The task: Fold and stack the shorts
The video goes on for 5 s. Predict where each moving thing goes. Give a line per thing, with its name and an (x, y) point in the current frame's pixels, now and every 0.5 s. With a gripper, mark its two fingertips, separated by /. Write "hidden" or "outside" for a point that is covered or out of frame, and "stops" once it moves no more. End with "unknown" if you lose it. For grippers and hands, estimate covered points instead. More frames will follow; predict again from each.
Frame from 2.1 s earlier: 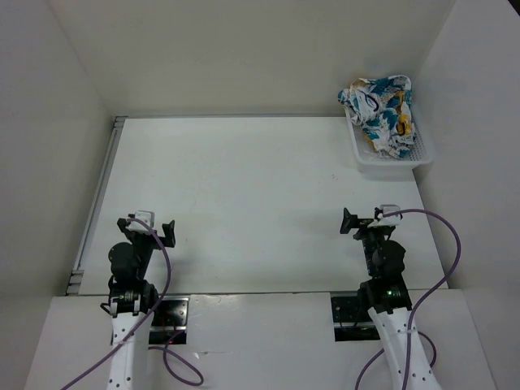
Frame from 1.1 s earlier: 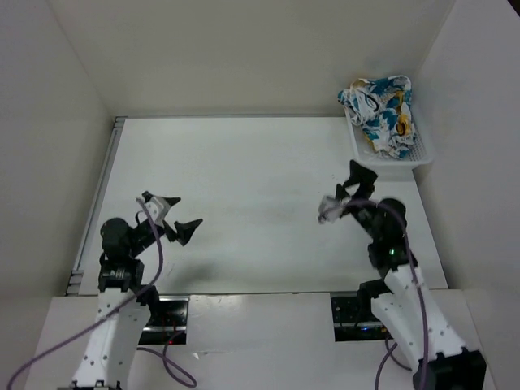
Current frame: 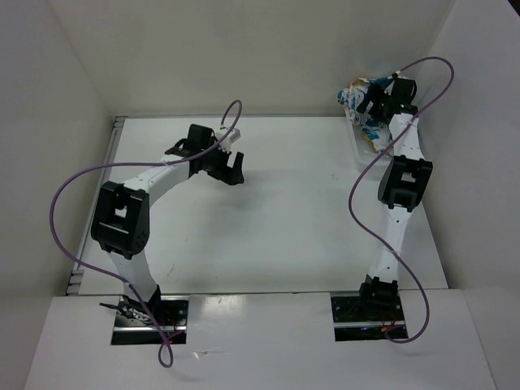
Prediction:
white, teal and yellow patterned shorts: (380, 114) (380, 113) (371, 98) (297, 93) (210, 228) (209, 228) (208, 222) (222, 186) (224, 178) (225, 175) (244, 196)
robot's left gripper: (226, 172)/(244, 181) (227, 173)/(245, 183) (214, 153)/(235, 163) (155, 148)/(184, 156) (148, 171)/(176, 178) (164, 185)/(189, 191) (156, 186)/(181, 190) (151, 185)/(177, 189) (135, 192)/(163, 192) (123, 195)/(152, 193) (132, 204)/(159, 202)
robot's right gripper: (356, 109)/(375, 117) (360, 111)/(360, 111) (372, 49)/(372, 49) outside (258, 139)/(279, 128) (277, 209)/(295, 195) (274, 206)/(274, 206) (220, 105)/(247, 97) (223, 233)/(227, 210) (229, 241)/(231, 223) (287, 249)/(287, 249)

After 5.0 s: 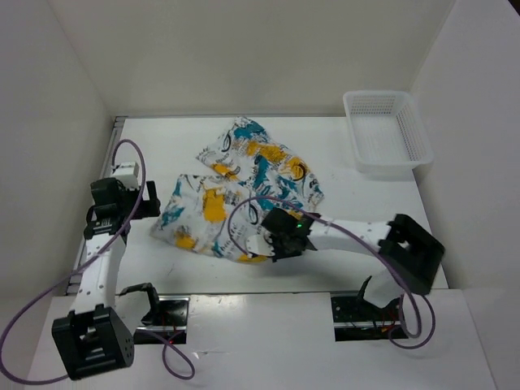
white, teal and yellow patterned shorts: (244, 196) (251, 207) (251, 207) (250, 207) (241, 210) (241, 211) (241, 215) (236, 219) (233, 221) (233, 221) (235, 213)
robot's left gripper: (132, 204)/(159, 202) (156, 214)/(180, 215) (169, 193)/(192, 195) (193, 199)/(193, 199) (173, 196)/(193, 197) (191, 170)/(209, 172) (190, 193)/(191, 193) (190, 131)/(210, 134) (209, 138)/(225, 141) (218, 152)/(218, 152) (213, 133)/(213, 133)
robot's right gripper: (287, 249)/(287, 249) (302, 244)/(302, 216) (311, 193)/(326, 173) (308, 177)/(325, 163) (305, 173)/(321, 161) (306, 173)/(322, 162) (312, 182)/(316, 179) (300, 188)/(303, 183) (307, 187)/(319, 172) (304, 195)/(311, 186) (308, 178)/(308, 178)

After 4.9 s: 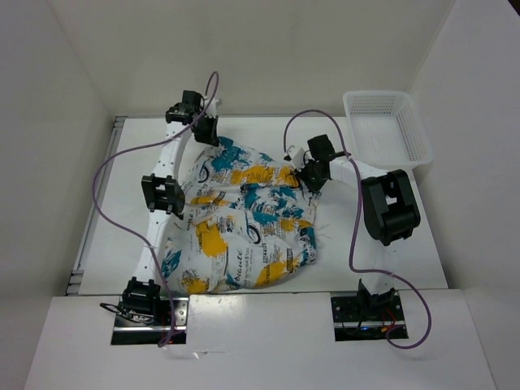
white, teal and yellow patterned shorts: (234, 219) (239, 179) (245, 206) (247, 218) (244, 228) (244, 229) (243, 226) (233, 188) (231, 177) stops
robot's left gripper: (218, 145)/(218, 145) (192, 95)/(192, 95) (184, 182)/(184, 182) (179, 213)/(179, 213) (176, 242)/(176, 242) (166, 229)/(182, 232) (196, 204)/(208, 207) (188, 168)/(200, 170) (176, 158)/(190, 159) (173, 209)/(185, 208) (179, 213)/(187, 212)
robot's right gripper: (309, 188)/(309, 188) (309, 140)/(309, 140) (312, 164)/(312, 164) (317, 196)/(317, 196) (323, 233)/(322, 231) (309, 224)/(309, 209) (301, 236)/(301, 236) (282, 174)/(282, 174) (273, 149)/(281, 142) (300, 148)/(312, 144) (292, 161)/(302, 157)

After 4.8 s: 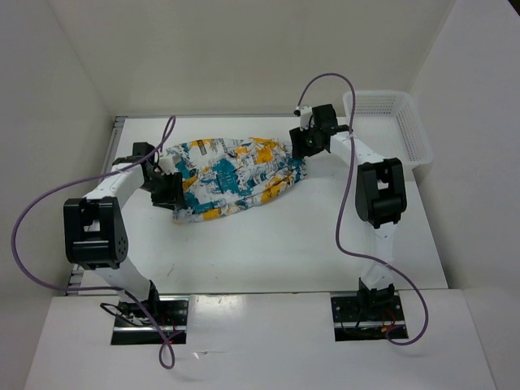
robot's left gripper: (175, 208)/(186, 207) (183, 215)/(184, 215) (183, 211)/(183, 211) (171, 190)/(171, 190) (177, 225)/(177, 225) (164, 220)/(170, 219) (189, 173)/(196, 174) (181, 178)/(187, 178) (172, 167)/(179, 167) (191, 174)/(197, 175) (191, 227)/(196, 228)
robot's right gripper: (293, 156)/(304, 152) (292, 162)/(302, 158) (298, 168)/(300, 167) (302, 157)/(302, 157) (304, 176)/(308, 172) (304, 170)/(315, 160) (286, 137)/(289, 135) (291, 162)/(291, 162) (295, 147)/(295, 147) (292, 143)/(293, 143) (296, 182)/(296, 182)

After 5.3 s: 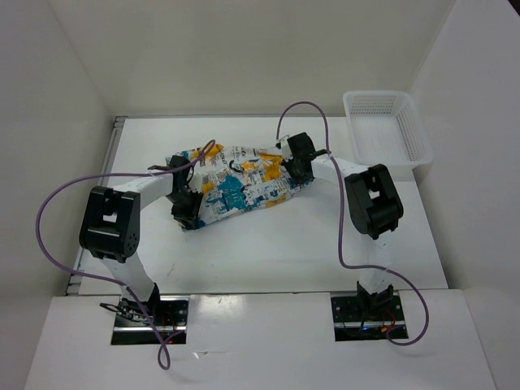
white, teal and yellow patterned shorts: (232, 180) (232, 180) (232, 181) (232, 181) (232, 183) (250, 180) (265, 179) (259, 180) (244, 186) stops
robot's left gripper: (191, 228)/(196, 228) (191, 226)/(196, 227) (189, 226)/(194, 227) (187, 226)/(193, 227) (183, 226)/(189, 227) (182, 217)/(191, 219) (207, 199)/(217, 203) (219, 190)/(223, 192) (216, 187)/(219, 188) (206, 183)/(212, 184) (192, 160)/(203, 162)
robot's right gripper: (298, 180)/(298, 180) (297, 146)/(314, 144) (302, 176)/(318, 177) (303, 181)/(310, 181) (306, 185)/(306, 185) (323, 169)/(323, 169) (332, 144)/(332, 144) (272, 154)/(272, 154) (233, 183)/(233, 183) (212, 188)/(216, 176) (217, 176)/(221, 165)

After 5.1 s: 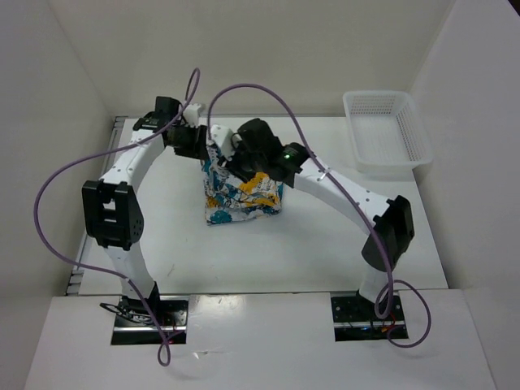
white, teal and yellow patterned shorts: (241, 184) (241, 184) (241, 184) (237, 185) (234, 185) (233, 185) (232, 181) (229, 176) stops
robot's left gripper: (199, 157)/(210, 159) (222, 187)/(233, 190) (232, 199)/(232, 199) (212, 208)/(214, 208) (200, 211)/(210, 212) (201, 175)/(215, 177) (206, 173)/(206, 173) (204, 164)/(207, 165) (195, 156)/(215, 160) (132, 148)/(159, 148) (115, 174)/(143, 171)
robot's right gripper: (231, 173)/(236, 163) (270, 197)/(275, 188) (268, 206)/(274, 197) (267, 208)/(273, 199) (267, 206)/(273, 197) (267, 206)/(272, 195) (270, 205)/(270, 205) (266, 211)/(266, 211) (265, 212)/(268, 203) (315, 148)/(335, 136) (344, 147)/(369, 139)

